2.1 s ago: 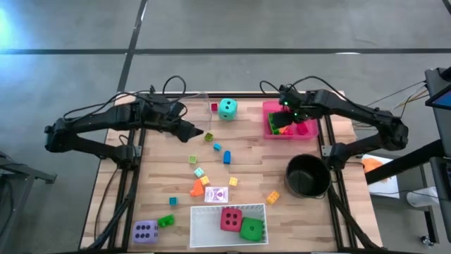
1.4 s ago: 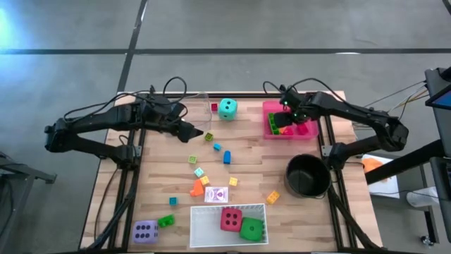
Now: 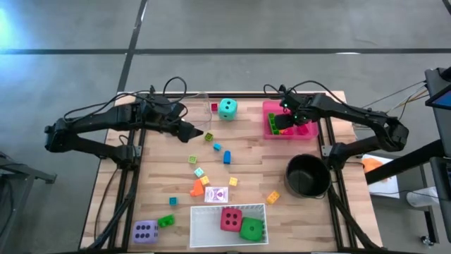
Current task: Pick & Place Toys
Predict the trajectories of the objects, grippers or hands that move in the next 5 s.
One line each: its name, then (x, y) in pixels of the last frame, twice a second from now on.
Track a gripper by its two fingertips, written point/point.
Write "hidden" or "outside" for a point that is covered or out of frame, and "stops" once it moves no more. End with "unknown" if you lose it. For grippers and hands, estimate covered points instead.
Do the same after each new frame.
robot's right gripper: (288, 123)/(292, 122) (290, 123)/(295, 122) (296, 128)/(300, 127) (294, 130)/(299, 130) (294, 134)/(298, 133) (293, 133)/(297, 133) (286, 131)/(299, 129) (273, 121)/(286, 117) (277, 106)/(288, 106) (262, 95)/(269, 92) (248, 106)/(252, 89)

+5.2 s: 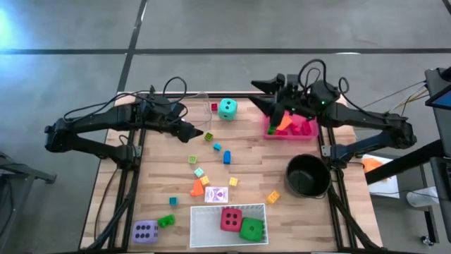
robot's left gripper: (194, 127)/(203, 133) (194, 127)/(203, 133) (194, 127)/(203, 133) (196, 122)/(206, 127) (187, 141)/(202, 146) (183, 148)/(199, 154) (185, 155)/(200, 160) (189, 157)/(198, 160) (189, 157)/(198, 160) stops
robot's right gripper: (248, 97)/(251, 84) (250, 94)/(249, 87) (233, 109)/(233, 107) (234, 128)/(231, 121) (244, 139)/(241, 130) (248, 142)/(245, 134) (259, 135)/(255, 126) stops

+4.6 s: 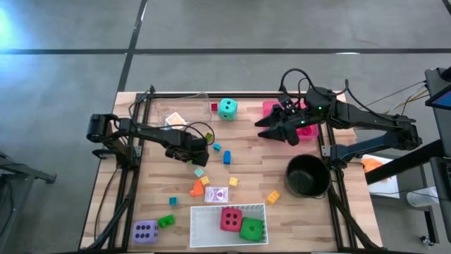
light green cube: (191, 159) hidden hidden (223, 129) (226, 126) (230, 123) (231, 122) (232, 123) (248, 115) (265, 105) hidden
robot's left gripper: (188, 160)/(195, 162) (191, 161)/(196, 163) (212, 147)/(216, 148) (225, 127)/(224, 126) (228, 121)/(226, 121) (236, 123)/(234, 123) (235, 124)/(234, 124) (236, 123)/(233, 122) (230, 127)/(229, 128) (217, 130)/(220, 131) (207, 133)/(210, 134)
robot's right gripper: (259, 135)/(255, 126) (259, 136)/(255, 126) (258, 141)/(254, 123) (248, 138)/(247, 116) (229, 133)/(232, 111) (226, 133)/(227, 113) (227, 128)/(227, 119) (227, 129)/(228, 121) (243, 123)/(244, 115) (262, 106)/(266, 102) (274, 115)/(278, 113)

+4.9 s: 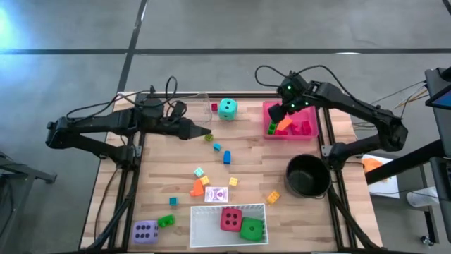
robot's left gripper: (209, 131)/(212, 132) (200, 138)/(206, 139) (200, 139)/(206, 139) (200, 138)/(206, 139) (200, 139)/(206, 139) (200, 139)/(206, 140) (200, 139)/(206, 140) (200, 139)/(207, 141) (189, 152)/(200, 154) (192, 160)/(203, 166) (196, 165)/(204, 174)
robot's right gripper: (271, 113)/(275, 111) (286, 126)/(290, 125) (290, 130)/(295, 129) (288, 131)/(293, 129) (288, 132)/(292, 130) (286, 133)/(294, 129) (284, 134)/(295, 129) (286, 131)/(297, 126) (286, 126)/(296, 121) (279, 119)/(288, 113) (279, 121)/(288, 114)

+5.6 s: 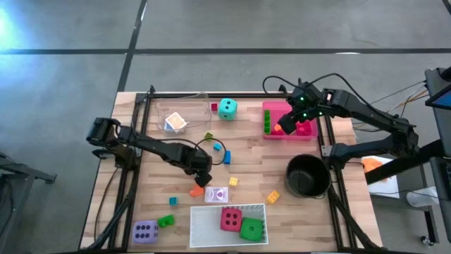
light blue cube: hidden hidden hidden hidden (220, 146) (224, 133) (227, 129) (230, 126) (232, 127) (232, 129) (242, 124)
robot's left gripper: (195, 168)/(203, 177) (196, 170)/(201, 176) (198, 171)/(201, 175) (205, 166)/(208, 170) (225, 146)/(226, 148) (226, 131)/(225, 133) (227, 128)/(225, 130) (232, 126)/(231, 127) (236, 127)/(235, 128) (236, 127)/(235, 128) (234, 128)/(232, 131)
robot's right gripper: (278, 124)/(286, 117) (278, 124)/(286, 117) (277, 125)/(286, 117) (268, 127)/(271, 115) (257, 135)/(256, 117) (239, 141)/(239, 122) (226, 140)/(226, 120) (226, 140)/(226, 119) (226, 137)/(227, 121) (227, 135)/(227, 126) (230, 132)/(230, 123)

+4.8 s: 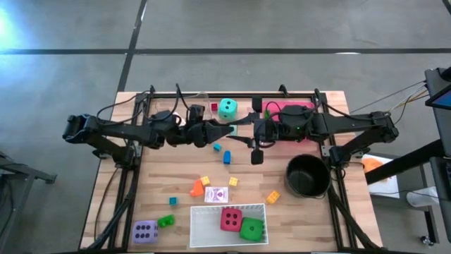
light blue cube: (233, 130) (257, 114) (275, 106) hidden hidden hidden hidden hidden hidden hidden hidden
robot's left gripper: (237, 127)/(234, 129) (222, 131)/(223, 135) (199, 140)/(205, 142) (182, 159)/(191, 163) (177, 170)/(186, 177) (168, 169)/(177, 177) stops
robot's right gripper: (227, 135)/(228, 126) (245, 117)/(246, 110) (271, 112)/(274, 109) (281, 123)/(285, 122) (280, 128)/(285, 126) (279, 130)/(283, 128) (278, 129)/(282, 127) (276, 129)/(279, 127) (272, 131)/(275, 129) (271, 132)/(275, 130) (271, 135)/(278, 131)

